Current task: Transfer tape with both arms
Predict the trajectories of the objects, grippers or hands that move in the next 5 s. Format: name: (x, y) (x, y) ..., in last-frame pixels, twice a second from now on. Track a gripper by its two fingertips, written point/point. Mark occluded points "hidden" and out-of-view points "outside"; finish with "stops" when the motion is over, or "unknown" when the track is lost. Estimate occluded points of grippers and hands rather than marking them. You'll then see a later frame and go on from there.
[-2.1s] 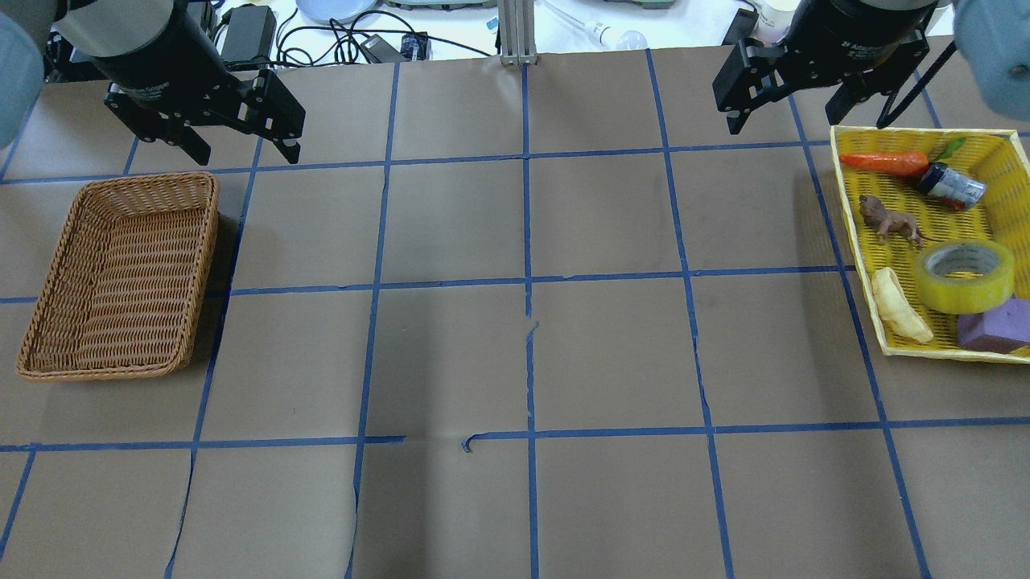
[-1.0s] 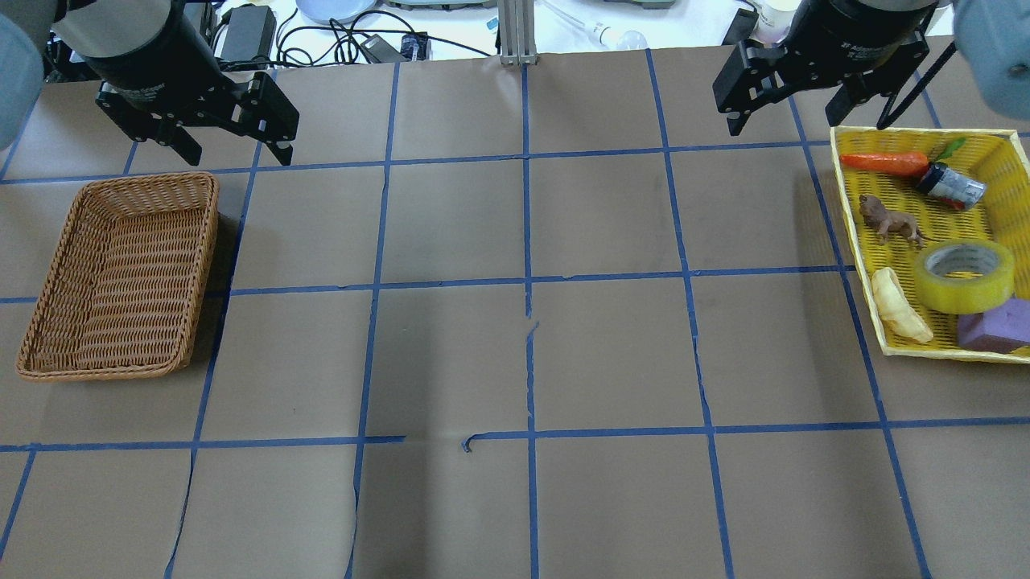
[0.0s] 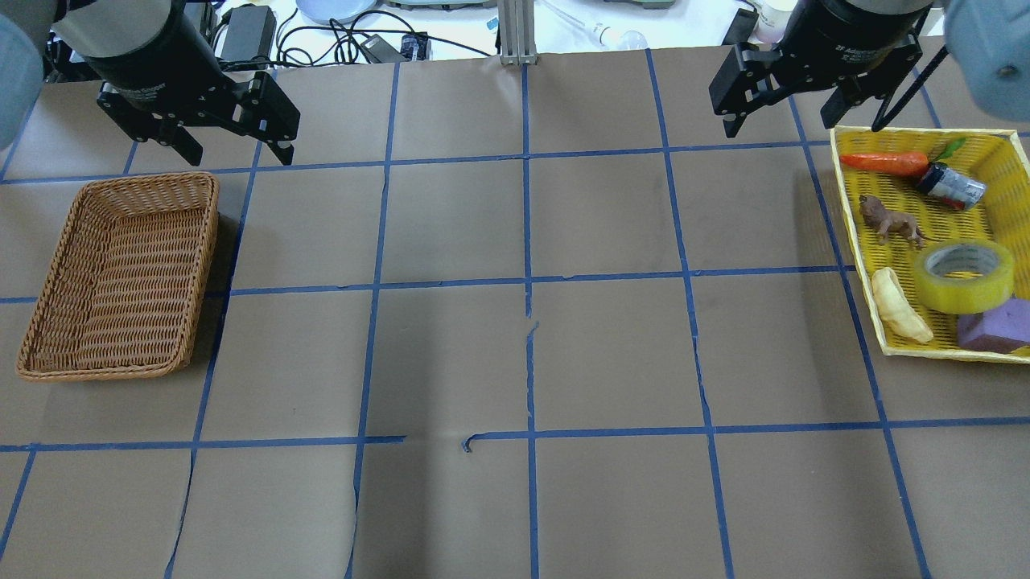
yellow tape roll: (964, 275) (964, 275) (964, 275) (964, 275) (964, 275) (963, 275) (963, 275) (967, 257) (972, 237) (923, 204) (773, 147)
robot's right gripper: (732, 129)/(822, 121) (732, 129)/(822, 121) (754, 128)/(843, 118) (887, 143)/(960, 120) (956, 169)/(1021, 148) (961, 235)/(1016, 215) (964, 268)/(1016, 248) (980, 270)/(1001, 262) (983, 251)/(996, 246) (964, 173)/(976, 166) (783, 124)/(794, 116)

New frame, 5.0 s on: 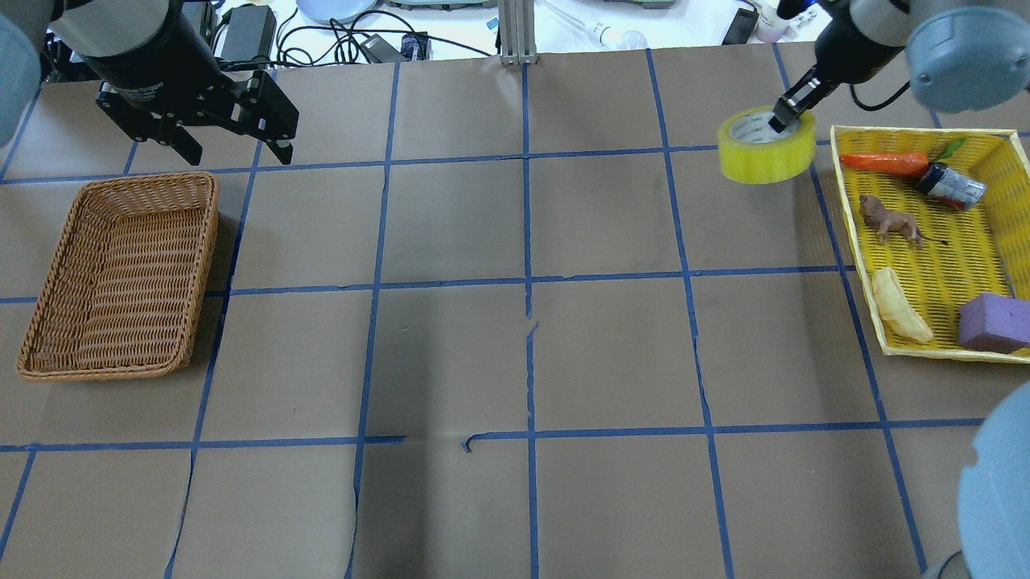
yellow tape roll: (766, 145) (640, 171) (571, 178) (538, 171) (533, 184) stops
robot's left gripper: (203, 160)/(286, 157) (203, 160)/(286, 157) (203, 160)/(286, 157) (203, 160)/(286, 157) (203, 160)/(286, 158) (203, 160)/(286, 158) (206, 156)/(288, 154) (233, 139)/(311, 136) (356, 124)/(421, 121) (442, 143)/(498, 140) (479, 159)/(531, 156)
robot's right gripper: (775, 124)/(785, 116) (638, 153)/(649, 146) (576, 150)/(587, 145) (551, 152)/(562, 147) (546, 160)/(557, 154) (540, 145)/(588, 130) (600, 127)/(662, 112) (680, 157)/(759, 142) (698, 169)/(783, 155) (696, 168)/(781, 154) (698, 147)/(785, 134)

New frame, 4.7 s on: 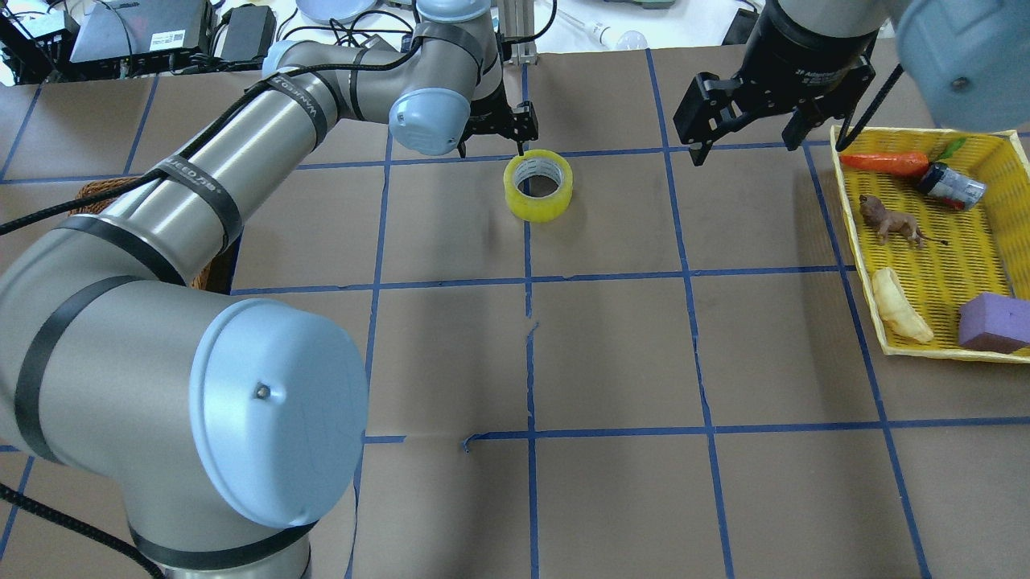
yellow tape roll: (538, 185) (538, 185) (550, 186) (513, 168) (381, 140) (233, 182) (109, 220) (130, 238) (146, 253) stops
robot's left gripper: (464, 150)/(518, 147) (488, 172)/(537, 171) (514, 183)/(532, 183) (490, 168)/(502, 168) (343, 138)/(356, 138) (168, 162)/(182, 163) (81, 214)/(92, 217) (117, 238)/(128, 242) (94, 205)/(131, 216) (153, 138)/(210, 147) (245, 141)/(315, 141)

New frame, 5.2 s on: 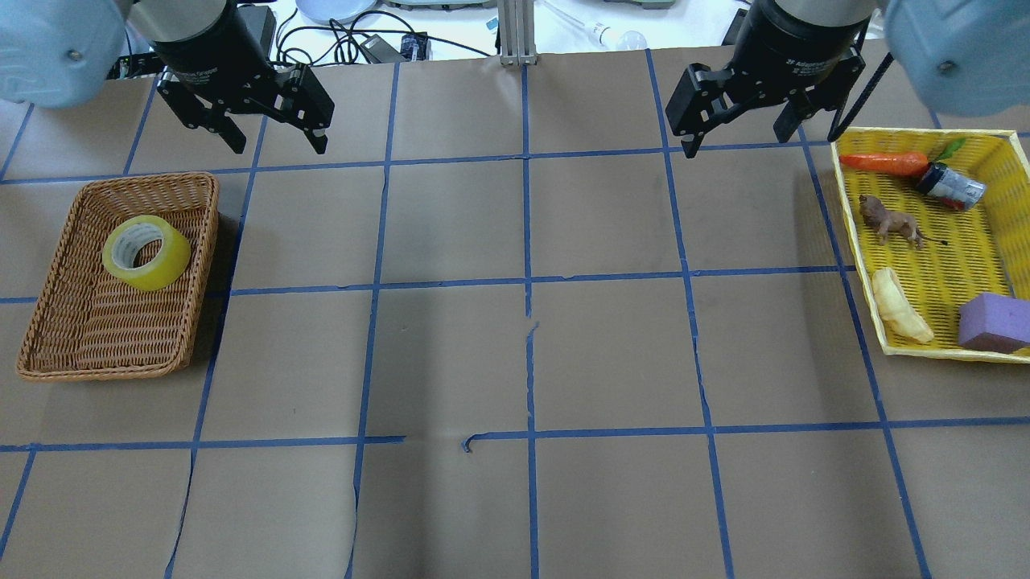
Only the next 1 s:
robot's left gripper: (245, 148)/(320, 147) (223, 168)/(306, 168) (224, 166)/(307, 166)

